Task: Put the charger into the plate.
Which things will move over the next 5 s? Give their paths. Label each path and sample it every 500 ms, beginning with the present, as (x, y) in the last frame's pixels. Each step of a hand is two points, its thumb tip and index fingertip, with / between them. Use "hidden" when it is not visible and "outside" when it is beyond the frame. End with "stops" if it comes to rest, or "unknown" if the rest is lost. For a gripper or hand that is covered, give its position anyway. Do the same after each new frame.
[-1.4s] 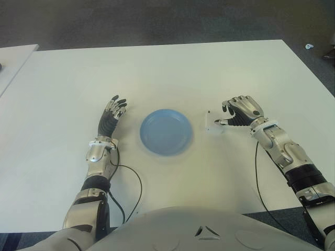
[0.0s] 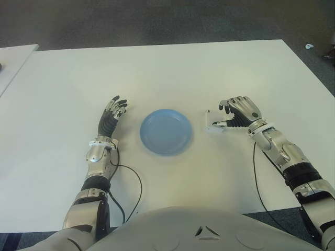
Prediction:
right robot hand: (213, 124)/(220, 109) (212, 127)/(216, 110) (211, 129)/(211, 111) (210, 131)/(208, 112) (210, 132)/(208, 113) (210, 132)/(208, 113) (209, 133)/(209, 113) (209, 134)/(209, 113) (210, 136)/(209, 114) (211, 138)/(209, 115) (212, 138)/(209, 115)

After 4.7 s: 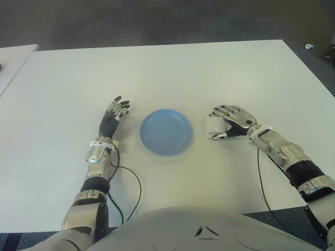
right robot hand: (212, 139)/(209, 115) (212, 138)/(209, 115) (211, 137)/(209, 114) (211, 137)/(208, 114) (210, 136)/(208, 113) (209, 135)/(207, 112) (209, 134)/(212, 112) (209, 133)/(216, 112) stops

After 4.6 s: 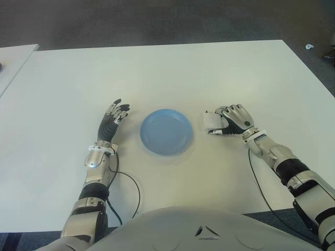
white charger: (213, 122) (213, 122) (214, 118) (213, 112) (212, 107) (202, 107) (188, 107) (179, 109) (175, 111) (172, 112) (171, 118)
right robot hand: (208, 132)/(215, 112) (209, 133)/(215, 112) (214, 129)/(215, 107) (213, 124)/(214, 100) (212, 120)/(213, 95) (202, 119)/(203, 94) (190, 120)/(189, 95) (180, 121)/(179, 96) (176, 122)/(176, 98) (174, 123)/(173, 99) (172, 124)/(168, 97)

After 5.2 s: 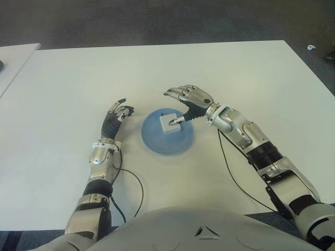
left robot hand: (128, 110)/(125, 99) (128, 110)/(125, 99) (129, 110)/(125, 99) (128, 110)/(124, 98) (125, 108)/(117, 96) stops
right robot hand: (169, 124)/(164, 94) (170, 124)/(165, 97) (175, 117)/(173, 91) (192, 97)/(203, 73) (203, 108)/(220, 87) (208, 116)/(227, 99) (206, 115)/(223, 98) (203, 113)/(217, 95) (202, 113)/(215, 94) (202, 111)/(214, 93) (203, 109)/(215, 92)

